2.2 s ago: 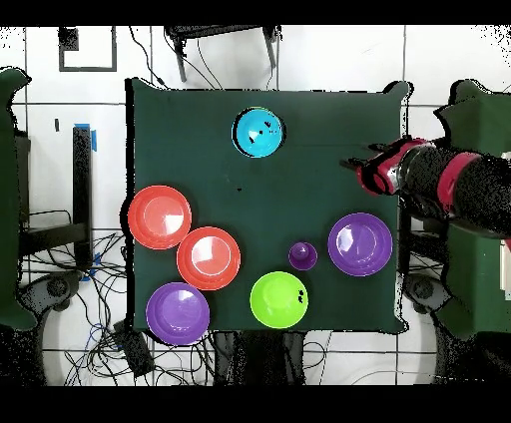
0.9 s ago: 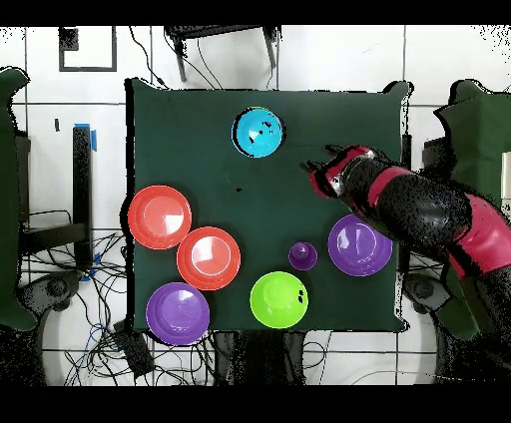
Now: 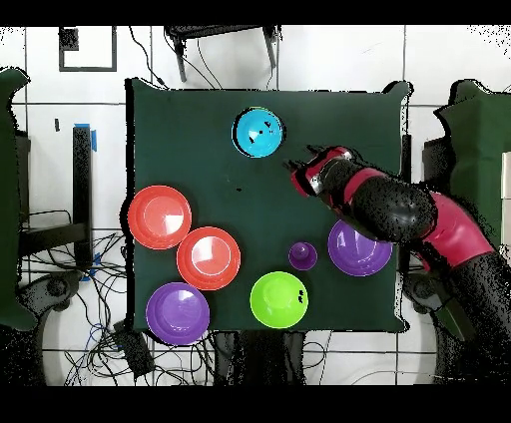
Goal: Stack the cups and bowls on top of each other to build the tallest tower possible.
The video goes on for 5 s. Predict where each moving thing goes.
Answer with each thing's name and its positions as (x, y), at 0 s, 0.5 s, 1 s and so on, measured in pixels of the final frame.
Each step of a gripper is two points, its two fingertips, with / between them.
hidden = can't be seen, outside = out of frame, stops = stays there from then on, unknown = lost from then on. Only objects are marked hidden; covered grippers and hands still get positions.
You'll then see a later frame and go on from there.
gripper: (292, 160)/(307, 149) (289, 171)/(303, 161) (290, 181)/(303, 171) (301, 187)/(314, 178) (308, 194)/(321, 185) (311, 205)/(324, 196) (314, 220)/(327, 210) (317, 228)/(329, 218) (317, 229)/(330, 220) (309, 225)/(321, 216) (301, 230)/(313, 221)

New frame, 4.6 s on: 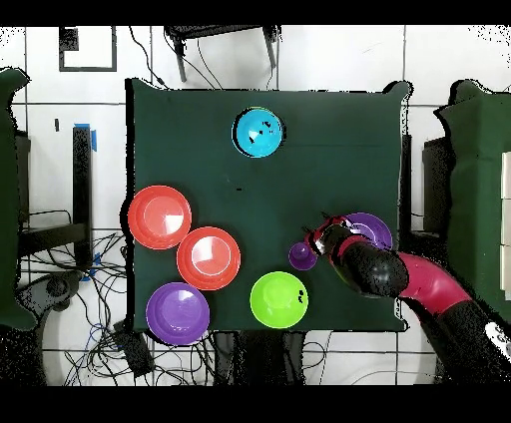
small purple cup: (303, 256) (303, 256) (303, 256) (303, 256) (303, 256) (303, 256) (303, 256) (303, 253) (304, 246) (304, 246) (311, 244)
gripper: (307, 225)/(319, 216) (300, 233)/(312, 224) (301, 244)/(313, 235) (302, 249)/(314, 240) (304, 251)/(317, 242) (306, 250)/(318, 241) (307, 247)/(320, 238) (312, 243)/(317, 239) (315, 239)/(315, 239) (314, 239)/(314, 239) (322, 236)/(322, 236)

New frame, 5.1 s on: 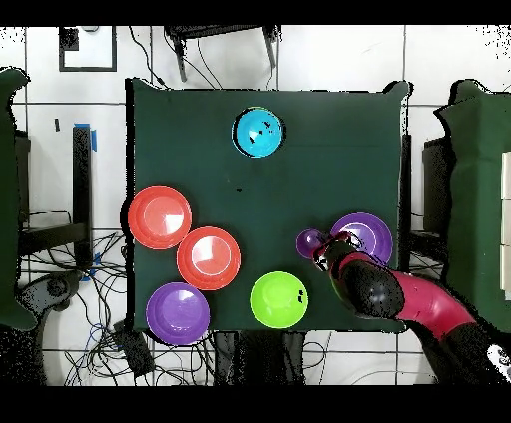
small purple cup: (311, 243) (316, 232) (303, 224) (285, 218) (267, 206) (268, 180) (271, 161) (268, 147) (259, 131) (255, 114) (259, 104)
gripper: (324, 234)/(324, 234) (331, 221)/(331, 221) (316, 213)/(316, 213) (290, 213)/(290, 213) (283, 191)/(283, 191) (287, 163)/(287, 163) (288, 145)/(288, 145) (284, 133)/(284, 133) (274, 115)/(274, 115) (270, 95)/(270, 95) (278, 88)/(278, 88)

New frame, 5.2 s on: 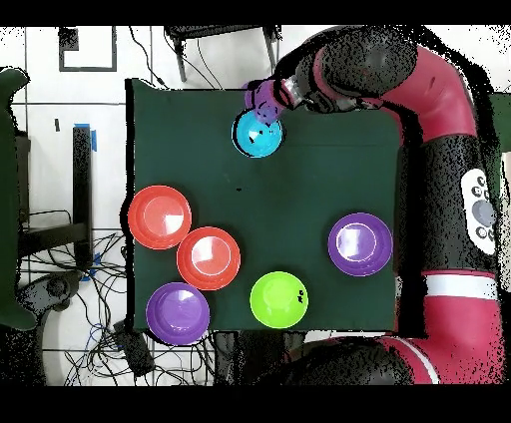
small purple cup: (264, 101) (268, 105) (263, 105) (254, 105) (251, 106) (252, 108) (250, 110) (248, 113) (248, 116) (251, 116) (249, 121)
gripper: (282, 87)/(282, 87) (286, 90)/(286, 90) (280, 90)/(280, 90) (269, 90)/(269, 90) (270, 91)/(270, 91) (271, 95)/(271, 95) (268, 97)/(268, 97) (265, 100)/(265, 100) (265, 103)/(265, 103) (269, 103)/(269, 103) (266, 110)/(266, 110)

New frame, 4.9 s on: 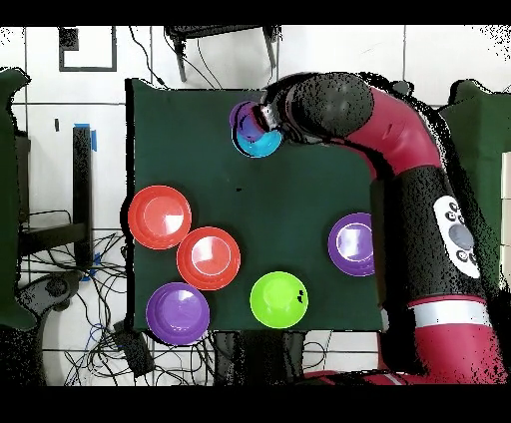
small purple cup: (249, 121) (246, 126) (246, 125) (246, 125) (246, 126) (248, 123) (254, 119) (260, 115) (264, 113) stops
gripper: (267, 108)/(267, 108) (263, 115)/(263, 115) (263, 114)/(263, 114) (263, 114)/(263, 114) (262, 115)/(262, 115) (263, 114)/(263, 114) (271, 108)/(271, 108) (282, 102)/(282, 102) stops

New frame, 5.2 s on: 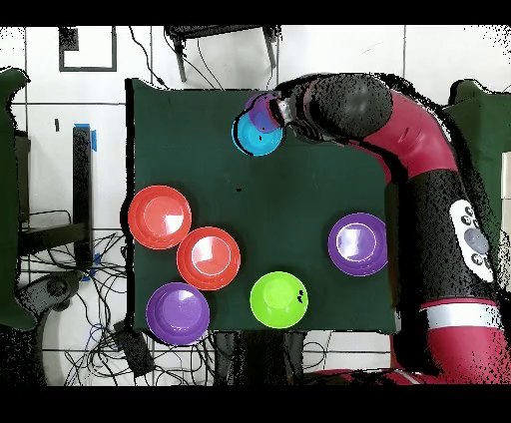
gripper: (282, 102)/(282, 102) (280, 104)/(280, 104) (280, 105)/(280, 105) (280, 105)/(280, 105) (280, 104)/(280, 104) (278, 107)/(278, 107) (276, 109)/(276, 109) (276, 110)/(276, 110) (277, 107)/(277, 107) stops

